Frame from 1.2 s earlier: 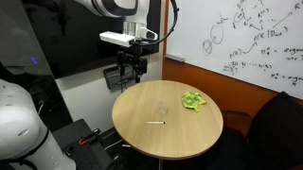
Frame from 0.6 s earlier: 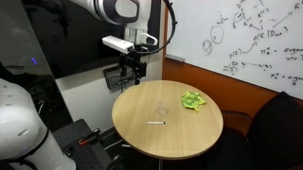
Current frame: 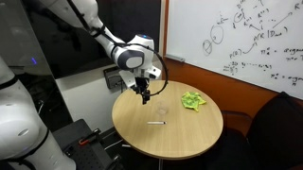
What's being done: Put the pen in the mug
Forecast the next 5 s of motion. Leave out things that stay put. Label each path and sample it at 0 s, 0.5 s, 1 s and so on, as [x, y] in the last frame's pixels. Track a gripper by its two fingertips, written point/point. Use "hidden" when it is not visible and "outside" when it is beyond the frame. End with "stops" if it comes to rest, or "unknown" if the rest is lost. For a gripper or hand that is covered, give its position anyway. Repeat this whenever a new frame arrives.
white pen with black end: [157, 123] [157, 123] [157, 123] [157, 123] [157, 123] [157, 123] [157, 123] [157, 123] [160, 122] [164, 117] [163, 111]
gripper: [145, 103]/[138, 94] [152, 114]/[149, 105] [154, 115]/[151, 105] [154, 117]/[151, 107] [158, 122]/[155, 112] [162, 125]/[160, 116] [162, 126]/[161, 120] [162, 124]/[161, 123] [165, 123]/[164, 122] [170, 116]/[169, 114] [168, 110]/[167, 108]

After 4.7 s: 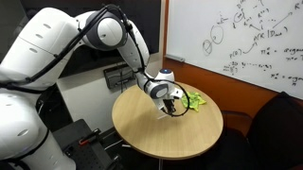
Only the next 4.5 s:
white pen with black end: [165, 116] [163, 109] [163, 105] [163, 101] [165, 98] [167, 98] [166, 100] [165, 104] stops
gripper: [171, 114]/[170, 113] [167, 107]/[165, 106] [164, 103]/[162, 102] [163, 98]/[162, 97] [166, 94]/[164, 93] [171, 94]/[169, 93] [172, 96]/[170, 95] [174, 97]/[168, 93] [174, 100]/[166, 95] [166, 99]/[158, 94]

